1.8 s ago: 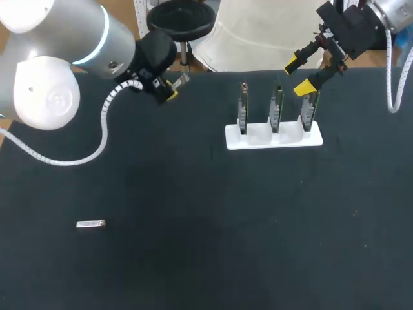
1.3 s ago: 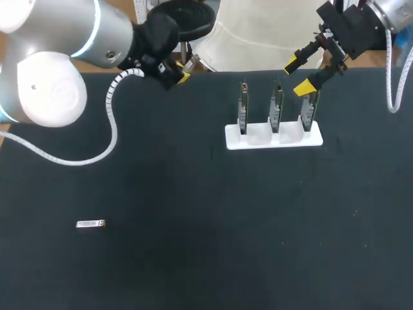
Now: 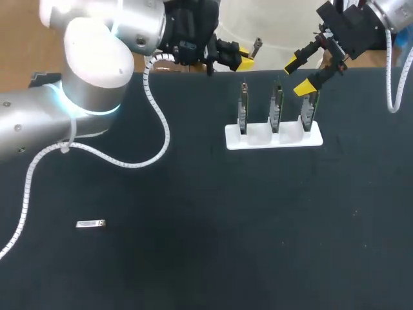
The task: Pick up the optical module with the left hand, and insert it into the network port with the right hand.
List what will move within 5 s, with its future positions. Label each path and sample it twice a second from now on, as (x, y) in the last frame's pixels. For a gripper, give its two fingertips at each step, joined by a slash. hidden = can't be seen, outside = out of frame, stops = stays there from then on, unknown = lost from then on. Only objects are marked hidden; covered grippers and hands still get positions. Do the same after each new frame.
silver optical module: (254, 51) (265, 55) (273, 58) (278, 60) (279, 65) (282, 63) stops
robot's left gripper: (251, 59)/(252, 63) (265, 63)/(265, 67) (273, 66)/(273, 69) (277, 68)/(278, 72) (278, 73)/(279, 76) (281, 72)/(282, 75) stops
robot's right gripper: (296, 91)/(286, 71) (296, 91)/(286, 71) (296, 91)/(286, 71) (296, 91)/(286, 71) (296, 91)/(286, 71) (296, 91)/(286, 71) (296, 91)/(286, 71) (296, 91)/(286, 71) (296, 91)/(286, 71) (297, 86)/(289, 66) (305, 70)/(295, 48)

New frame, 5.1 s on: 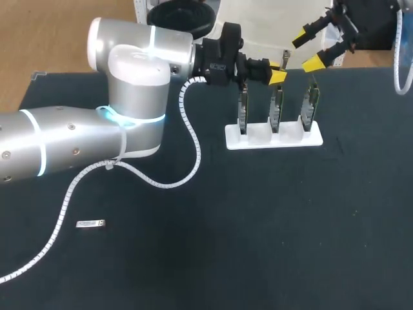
robot's left gripper: (283, 72)/(284, 75) (283, 72)/(284, 75) (283, 72)/(284, 75) (283, 72)/(284, 75) (283, 72)/(284, 75) (283, 72)/(284, 75) (281, 64)/(286, 83) (280, 63)/(287, 86) (278, 57)/(286, 81) (272, 65)/(280, 89) (266, 75)/(275, 97)
robot's right gripper: (304, 67)/(294, 46) (295, 64)/(284, 43) (291, 65)/(281, 44) (288, 66)/(279, 45) (284, 60)/(281, 50) (282, 57)/(281, 53) (282, 56)/(281, 52) stops

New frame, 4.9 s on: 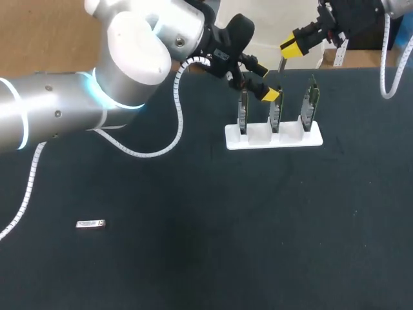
silver optical module: (283, 60) (283, 60) (283, 60) (283, 61) (283, 63) (282, 67) (282, 71) (281, 74) (278, 75) (280, 74) (281, 77)
robot's right gripper: (283, 53)/(282, 50) (282, 53)/(281, 50) (282, 53)/(281, 50) (282, 54)/(281, 50) (282, 56)/(280, 52) (281, 63)/(280, 60) (280, 67)/(279, 63) (279, 68)/(278, 64) (277, 69)/(276, 65) (279, 67)/(278, 63) (279, 71)/(278, 67)

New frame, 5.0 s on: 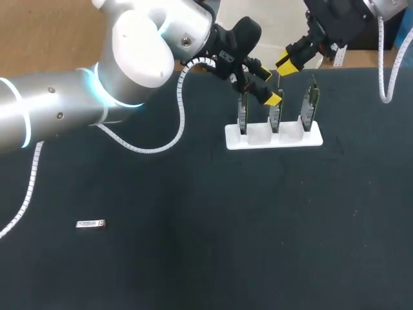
silver optical module: (281, 77) (280, 79) (280, 80) (279, 81) (279, 81) (279, 81) (279, 81) (279, 82) (279, 85) (279, 89) (278, 92)
robot's right gripper: (279, 71)/(278, 67) (279, 72)/(278, 68) (280, 74)/(278, 67) (288, 76)/(280, 54) (290, 63)/(284, 47) (283, 57)/(282, 57) (279, 62)/(279, 62) (278, 66)/(278, 66) (277, 71)/(277, 71) (277, 76)/(277, 76) (276, 80)/(276, 80)

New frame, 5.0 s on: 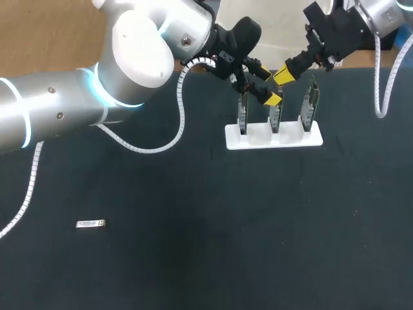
robot's right gripper: (276, 80)/(276, 80) (277, 81)/(277, 81) (276, 83)/(276, 83) (281, 66)/(281, 66) (318, 57)/(318, 57) (337, 68)/(337, 67) (334, 74)/(334, 74) (330, 75)/(330, 75) (330, 75)/(330, 75) (333, 82)/(325, 69) (335, 86)/(324, 66)

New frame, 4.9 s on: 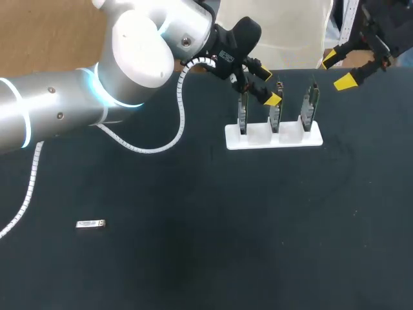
robot's left gripper: (269, 78)/(277, 100) (267, 59)/(275, 85) (237, 50)/(242, 84) (162, 84)/(164, 119) (116, 135)/(114, 169) (102, 188)/(105, 225) (89, 206)/(89, 242) (89, 210)/(90, 244) (82, 214)/(83, 249) (80, 216)/(82, 251) (84, 214)/(84, 248)

